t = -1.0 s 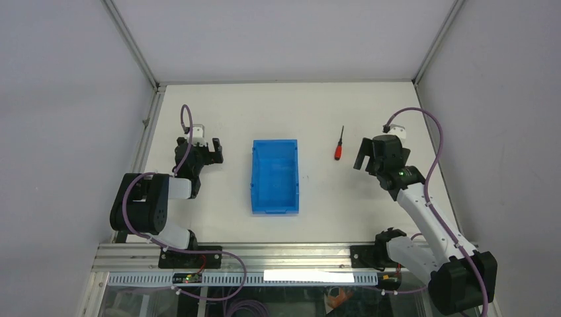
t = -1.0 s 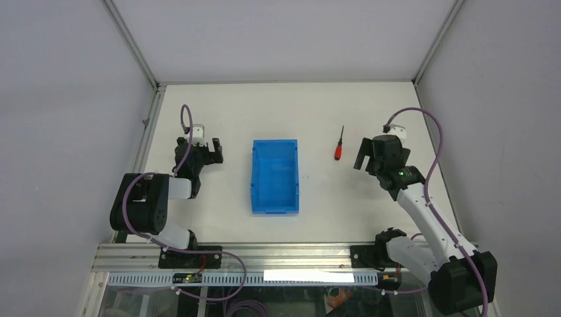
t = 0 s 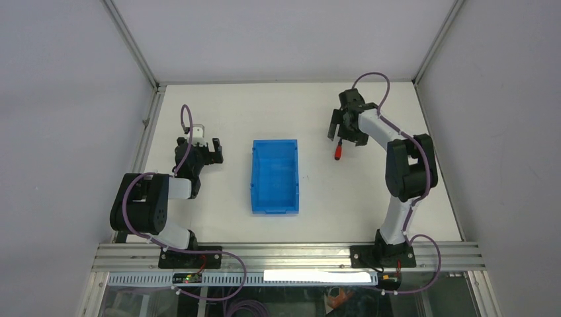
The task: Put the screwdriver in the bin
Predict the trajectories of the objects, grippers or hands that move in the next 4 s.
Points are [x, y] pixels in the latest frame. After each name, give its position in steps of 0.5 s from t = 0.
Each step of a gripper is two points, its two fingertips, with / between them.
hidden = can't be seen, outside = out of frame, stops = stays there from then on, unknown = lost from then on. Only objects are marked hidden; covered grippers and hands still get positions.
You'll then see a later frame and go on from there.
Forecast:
red-handled screwdriver: [339, 144] [340, 144] [338, 137] [333, 124] [287, 138] [274, 171] [276, 181] [281, 179] [282, 178]
robot's right gripper: [334, 139]/[356, 144] [338, 148]/[345, 149] [347, 143]/[349, 143] [338, 125]/[340, 125] [285, 141]/[288, 139] [275, 174]/[278, 173] [277, 184]/[281, 183] [266, 171]/[281, 167] [318, 134]/[346, 134]

